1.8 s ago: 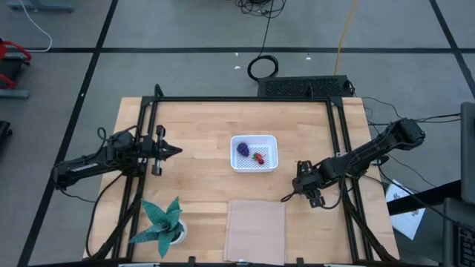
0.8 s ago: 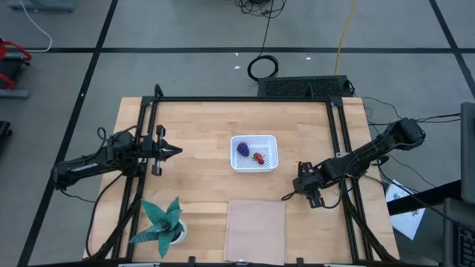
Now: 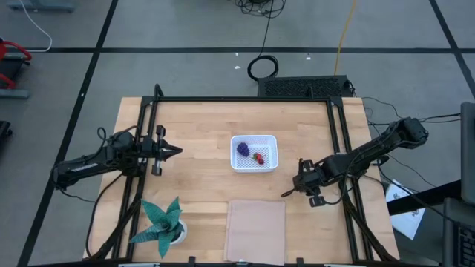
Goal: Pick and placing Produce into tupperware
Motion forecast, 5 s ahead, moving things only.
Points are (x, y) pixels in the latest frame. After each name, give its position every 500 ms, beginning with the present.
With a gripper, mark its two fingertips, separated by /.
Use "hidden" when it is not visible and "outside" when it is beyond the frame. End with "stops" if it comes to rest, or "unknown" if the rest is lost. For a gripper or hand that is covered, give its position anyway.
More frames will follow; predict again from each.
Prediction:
robot's right gripper: (302, 191)/(301, 187) (300, 190)/(299, 185) (299, 186)/(298, 181) (300, 183)/(299, 177) (299, 183)/(298, 177) (298, 183)/(297, 178) (298, 183)/(297, 178) (295, 176)/(295, 170) (288, 166)/(287, 161) (269, 152)/(268, 147) (260, 145)/(259, 140)

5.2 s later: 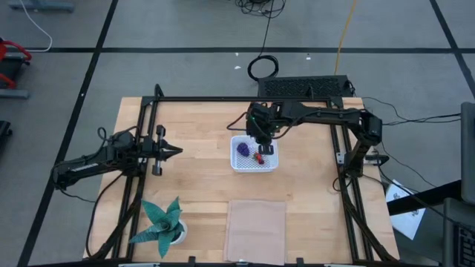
robot's right gripper: (256, 140)/(256, 136) (253, 141)/(253, 136) (254, 148)/(252, 144) (248, 153)/(246, 148) (251, 154)/(248, 150) (250, 154)/(248, 150) (249, 155)/(247, 151) stops

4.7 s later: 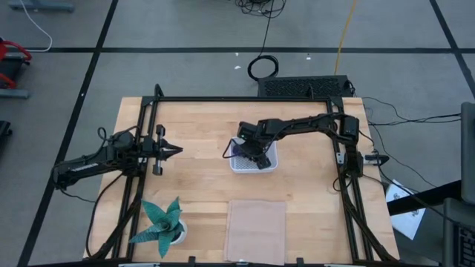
robot's right gripper: (250, 160)/(247, 154) (250, 158)/(247, 151) (248, 153)/(246, 145) (245, 140)/(245, 137) (255, 126)/(255, 126) (266, 129)/(266, 129) (267, 133)/(267, 133) (270, 136)/(270, 136) (270, 137)/(270, 137) (260, 134)/(260, 134) (264, 131)/(264, 131)

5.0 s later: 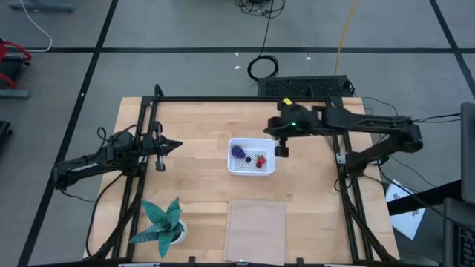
robot's right gripper: (264, 131)/(264, 131) (280, 135)/(280, 135) (291, 142)/(291, 142) (292, 146)/(292, 146) (296, 150)/(296, 150) (300, 151)/(300, 151) (298, 154)/(298, 154) (298, 154)/(298, 154) stops

